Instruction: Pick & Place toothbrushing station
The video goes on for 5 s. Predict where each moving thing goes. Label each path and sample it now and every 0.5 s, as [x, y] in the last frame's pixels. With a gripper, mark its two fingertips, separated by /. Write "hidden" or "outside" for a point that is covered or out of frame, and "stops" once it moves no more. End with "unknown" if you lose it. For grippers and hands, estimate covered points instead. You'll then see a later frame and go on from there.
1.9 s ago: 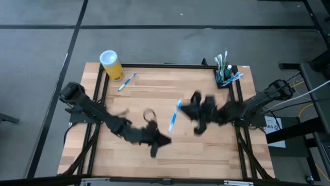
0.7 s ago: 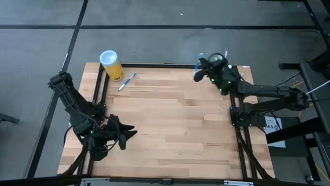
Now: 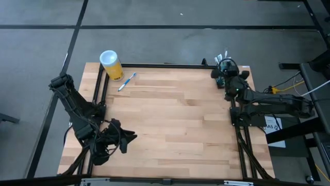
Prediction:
blue and white toothbrush: [225, 69] [230, 71] [232, 79] stops
robot's left gripper: [135, 132]/[137, 135] [135, 132]/[137, 135] [134, 135]/[136, 138] [135, 137]/[136, 140] [136, 139]/[138, 142] [135, 140]/[136, 143] [135, 138]/[136, 141] [138, 128]/[141, 129] [139, 88]/[142, 87] [132, 78]/[133, 75] [133, 76]/[133, 75]
robot's right gripper: [228, 62]/[228, 62] [234, 63]/[234, 63] [230, 68]/[231, 68] [228, 72]/[232, 72] [226, 72]/[231, 72] [218, 80]/[222, 80] [195, 95]/[197, 93] [198, 104]/[197, 102] [201, 109]/[198, 106] [204, 112]/[201, 108] [204, 114]/[202, 110]

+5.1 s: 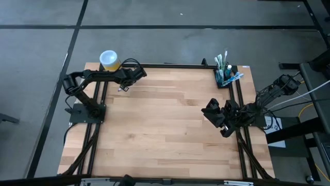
blue and white toothbrush: [127, 82] [127, 82] [134, 83] [141, 84] [148, 88] [154, 95] [159, 101] [159, 101] [161, 99] [173, 87] [184, 81]
robot's left gripper: [133, 76]/[134, 76] [133, 73]/[133, 73] [133, 73]/[133, 73] [138, 79]/[138, 79] [157, 98]/[157, 98] [171, 103]/[171, 105] [155, 91]/[155, 95] [154, 90]/[152, 94] [156, 93]/[154, 98] [157, 101]/[157, 101] [181, 87]/[181, 87]
robot's right gripper: [204, 114]/[202, 110] [207, 120]/[204, 116] [208, 122]/[205, 118] [207, 121]/[205, 117] [209, 122]/[206, 118] [212, 120]/[209, 116] [211, 125]/[208, 119] [211, 126]/[209, 120] [213, 126]/[211, 121] [213, 126]/[211, 121] [207, 118]/[208, 113]

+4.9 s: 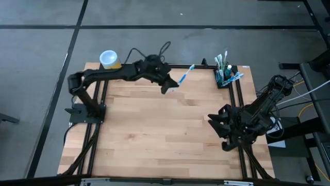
blue and white toothbrush: [183, 78] [186, 93] [189, 108] [196, 107] [205, 94] [214, 81] [229, 78] [232, 76] [230, 76] [228, 76] [227, 77]
robot's left gripper: [178, 86]/[178, 86] [188, 106]/[188, 106] [188, 118]/[188, 118] [187, 122]/[187, 123] [169, 120]/[172, 124] [151, 126]/[155, 130] [143, 121]/[147, 124] stops
robot's right gripper: [209, 121]/[209, 115] [205, 114]/[206, 109] [195, 113]/[195, 108] [191, 108]/[191, 104] [198, 92]/[198, 91] [215, 75]/[215, 75] [236, 69]/[236, 69] [235, 70]/[236, 69] [234, 68]/[234, 68] [228, 70]/[231, 69] [229, 69]/[235, 67]

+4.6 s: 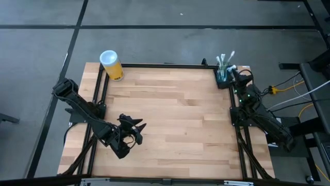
robot's left gripper: [143, 120]/[147, 123] [143, 120]/[146, 123] [143, 120]/[147, 123] [143, 118]/[146, 122] [143, 119]/[146, 122] [151, 117]/[152, 121] [142, 91]/[142, 93] [139, 96]/[139, 97] [139, 96]/[139, 97] [137, 97]/[137, 99] [133, 105]/[133, 107]
robot's right gripper: [228, 70]/[232, 69] [229, 69]/[235, 68] [228, 74]/[233, 72] [225, 76]/[230, 75] [217, 81]/[220, 80] [211, 96]/[210, 91] [211, 101]/[210, 96] [211, 96]/[211, 91] [210, 112]/[208, 107] [208, 98]/[209, 93] [208, 98]/[209, 93]

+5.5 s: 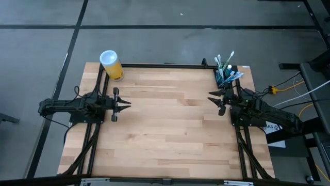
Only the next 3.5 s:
robot's right gripper: [208, 98]/[209, 93] [208, 98]/[209, 94] [207, 107]/[208, 102] stops

